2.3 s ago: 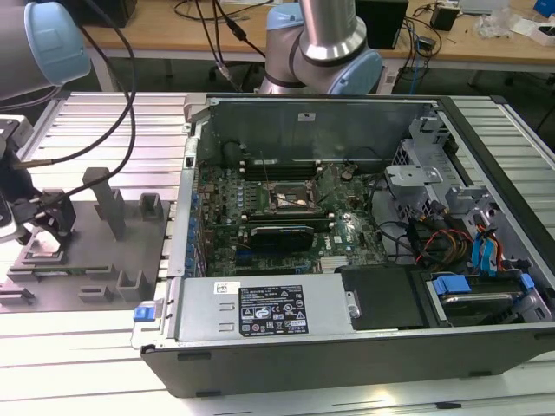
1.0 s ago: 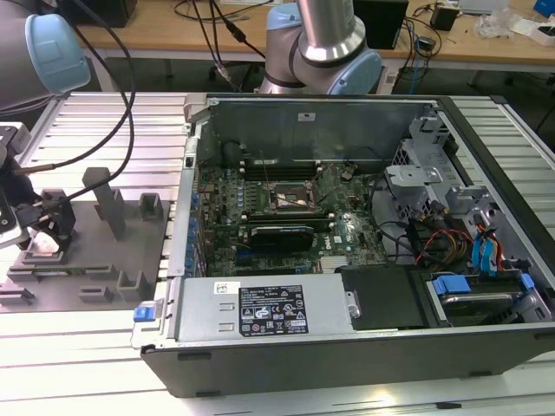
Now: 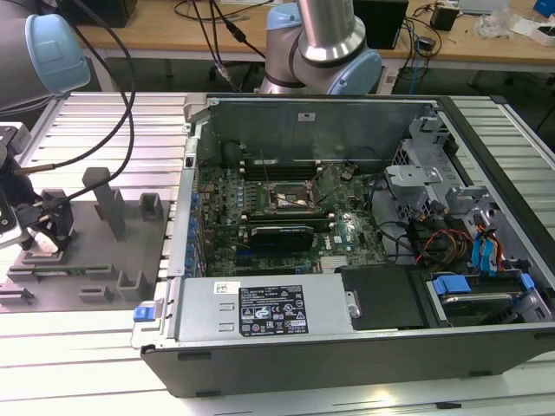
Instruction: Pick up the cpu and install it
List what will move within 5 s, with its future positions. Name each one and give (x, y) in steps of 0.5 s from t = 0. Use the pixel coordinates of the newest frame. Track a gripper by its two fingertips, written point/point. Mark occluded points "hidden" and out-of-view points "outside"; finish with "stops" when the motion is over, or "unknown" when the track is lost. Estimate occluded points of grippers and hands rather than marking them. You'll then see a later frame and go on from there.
silver square CPU: (44, 247) (44, 247) (44, 247) (43, 246) (42, 244) (40, 243) (40, 242) (40, 242) (39, 241) (36, 238) (33, 235)
gripper: (64, 246)/(33, 247) (64, 246)/(33, 247) (64, 246)/(33, 247) (62, 245)/(33, 246) (59, 241)/(29, 242) (59, 241)/(29, 241) (60, 242)/(30, 242) (60, 242)/(30, 242) (60, 242)/(30, 243) (57, 238)/(27, 238) (54, 233)/(23, 234)

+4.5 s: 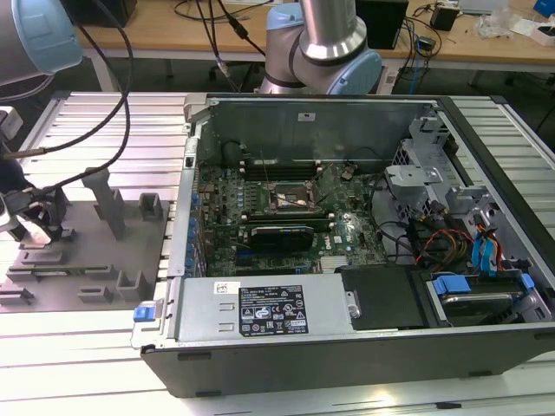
silver square CPU: (36, 238) (33, 235) (32, 233) (32, 233) (28, 229) (16, 219) (6, 208) (2, 198) hidden hidden hidden
gripper: (57, 238)/(27, 238) (54, 233)/(23, 234) (53, 232)/(22, 233) (53, 232)/(22, 233) (49, 227)/(18, 228) (43, 219)/(10, 219) (33, 205)/outside (25, 194)/outside (18, 185)/outside (12, 177)/outside (3, 164)/outside

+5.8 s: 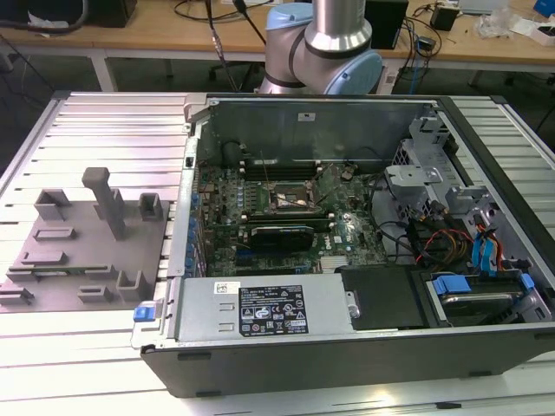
silver square CPU: hidden hidden hidden hidden hidden hidden hidden hidden hidden (15, 83) (42, 84)
gripper: outside outside outside outside outside outside outside (3, 88)/outside (22, 88)/outside (51, 89)/(5, 88) (79, 89)/(33, 88)

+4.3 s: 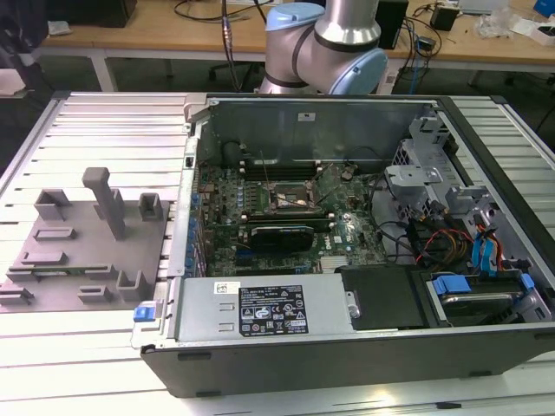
silver square CPU: (4, 83) (31, 84) (58, 84) (85, 84) (113, 85) (142, 86) (161, 90) (178, 98) (208, 109) (229, 118) (241, 126)
gripper: (37, 88)/outside (71, 89)/(25, 88) (93, 89)/(48, 88) (117, 90)/(72, 89) (143, 90)/(98, 89) (174, 92)/(130, 91) (182, 92)/(138, 91) (198, 103)/(156, 102) (227, 114)/(187, 113) (250, 125)/(210, 123) (260, 132)/(222, 131)

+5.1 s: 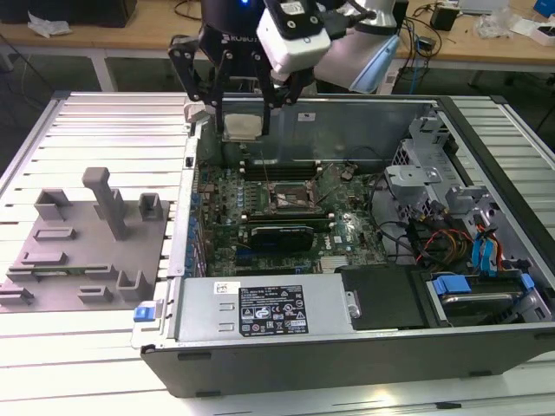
silver square CPU: (243, 127) (255, 135) (262, 143) (271, 149) (281, 153) (288, 156) (295, 158) (303, 161) stops
gripper: (263, 133)/(225, 132) (274, 140)/(237, 139) (281, 149)/(245, 148) (289, 155)/(253, 154) (301, 159)/(266, 158) (312, 165)/(278, 164) (317, 167)/(284, 166) stops

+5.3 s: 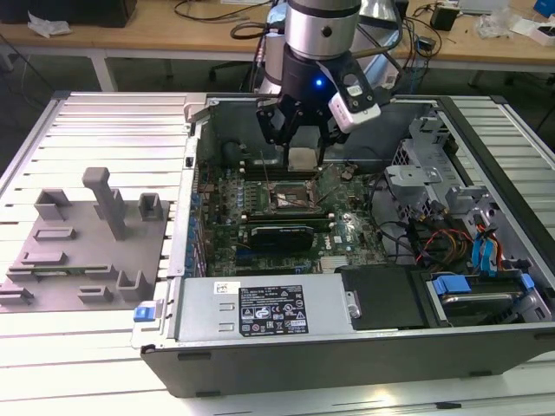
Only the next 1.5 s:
silver square CPU: (302, 159) (296, 165) stops
gripper: (316, 163)/(287, 163) (312, 162)/(283, 163) (306, 170)/(279, 171) (306, 171)/(279, 171)

